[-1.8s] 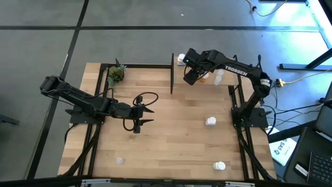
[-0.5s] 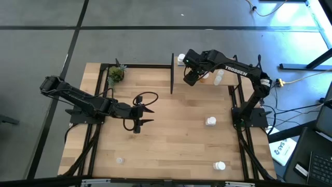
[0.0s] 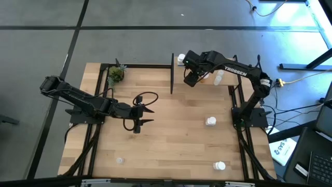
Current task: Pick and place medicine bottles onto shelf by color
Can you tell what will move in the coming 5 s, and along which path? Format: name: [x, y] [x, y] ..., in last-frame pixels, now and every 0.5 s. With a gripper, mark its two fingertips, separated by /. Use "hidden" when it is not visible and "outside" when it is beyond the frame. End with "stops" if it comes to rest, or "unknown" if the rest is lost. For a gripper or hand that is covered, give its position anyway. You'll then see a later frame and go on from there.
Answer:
robot's left gripper: [154, 113]/[154, 120] [154, 113]/[154, 120] [154, 113]/[154, 120] [154, 113]/[154, 120] [154, 113]/[154, 120] [154, 113]/[154, 120] [147, 118]/[146, 125] [133, 137]/[132, 144] [121, 156]/[118, 163] [114, 160]/[112, 167] [116, 158]/[115, 165]
robot's right gripper: [192, 76]/[195, 72] [192, 76]/[195, 71] [192, 75]/[196, 69] [193, 74]/[197, 68] [193, 75]/[196, 68] [193, 93]/[194, 89] [192, 110]/[192, 106] [186, 130]/[185, 126] [178, 135]/[177, 131] [172, 136]/[172, 132] [170, 137]/[170, 132]

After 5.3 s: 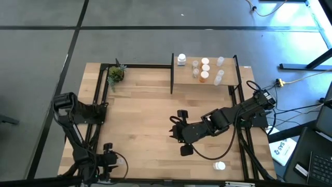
small clear bottle: [120, 161] [120, 161] [120, 161] [120, 161] [121, 159] [123, 157] [124, 156] [125, 155] [125, 154] hidden hidden
robot's left gripper: [118, 159]/[118, 166] [123, 157]/[123, 164] [122, 158]/[122, 165] [120, 159]/[120, 166] [121, 157]/[121, 164] [124, 154]/[124, 160] [126, 152]/[126, 159] [125, 153]/[125, 159] [126, 153]/[126, 158] [138, 147]/[138, 151] [154, 139]/[154, 144]
robot's right gripper: [170, 137]/[170, 132] [170, 137]/[170, 132] [170, 137]/[170, 132] [170, 137]/[170, 132] [170, 137]/[170, 132] [170, 137]/[170, 132] [170, 137]/[170, 132] [170, 137]/[170, 132] [170, 137]/[170, 132] [173, 135]/[172, 130] [180, 130]/[179, 125]

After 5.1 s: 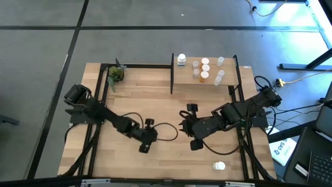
robot's left gripper: [156, 137]/[156, 141] [165, 127]/[163, 131] [166, 127]/[165, 131] [165, 127]/[164, 131] [165, 127]/[164, 131] [165, 125]/[163, 132] [163, 119]/[161, 128] [154, 119]/[153, 129] [142, 124]/[141, 135] [135, 129]/[135, 140] [131, 130]/[131, 142]
robot's right gripper: [180, 130]/[179, 125] [180, 130]/[180, 126] [180, 124]/[180, 120] [179, 124]/[179, 120] [179, 124]/[179, 120] [179, 124]/[179, 120] [179, 125]/[179, 120] [178, 125]/[178, 120] [177, 125]/[177, 121] [177, 132]/[176, 127] [174, 135]/[172, 125]

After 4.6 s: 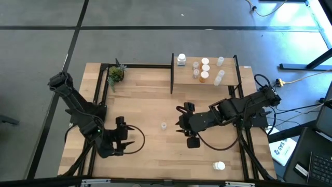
robot's right gripper: [177, 131]/[176, 125] [173, 136]/[171, 126] [167, 132]/[164, 124] [164, 129]/[162, 122] [165, 130]/[163, 123] [164, 130]/[162, 124] [164, 130]/[163, 125] [162, 131]/[161, 126] [162, 131]/[160, 126] [166, 127]/[165, 121] [177, 110]/[177, 104]

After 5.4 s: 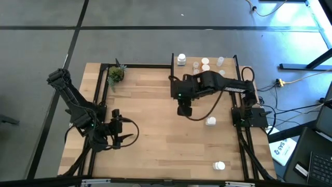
robot's right gripper: [179, 102]/[180, 96] [189, 100]/[190, 94] [190, 85]/[193, 81] [191, 81]/[194, 77] [193, 78]/[197, 74] [193, 76]/[197, 72] [193, 74]/[197, 71] [192, 77]/[195, 73] [192, 79]/[195, 75] stops

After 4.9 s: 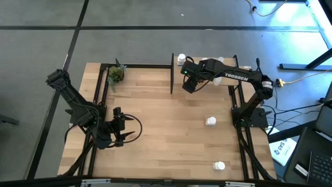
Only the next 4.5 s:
robot's right gripper: [191, 80]/[195, 76] [192, 79]/[196, 74] [191, 77]/[195, 72] [202, 73]/[207, 68] [218, 76]/[224, 73] [225, 78]/[226, 78] [228, 81]/[228, 81] [223, 79]/[223, 79] [213, 88]/[213, 88] [214, 88]/[215, 88]

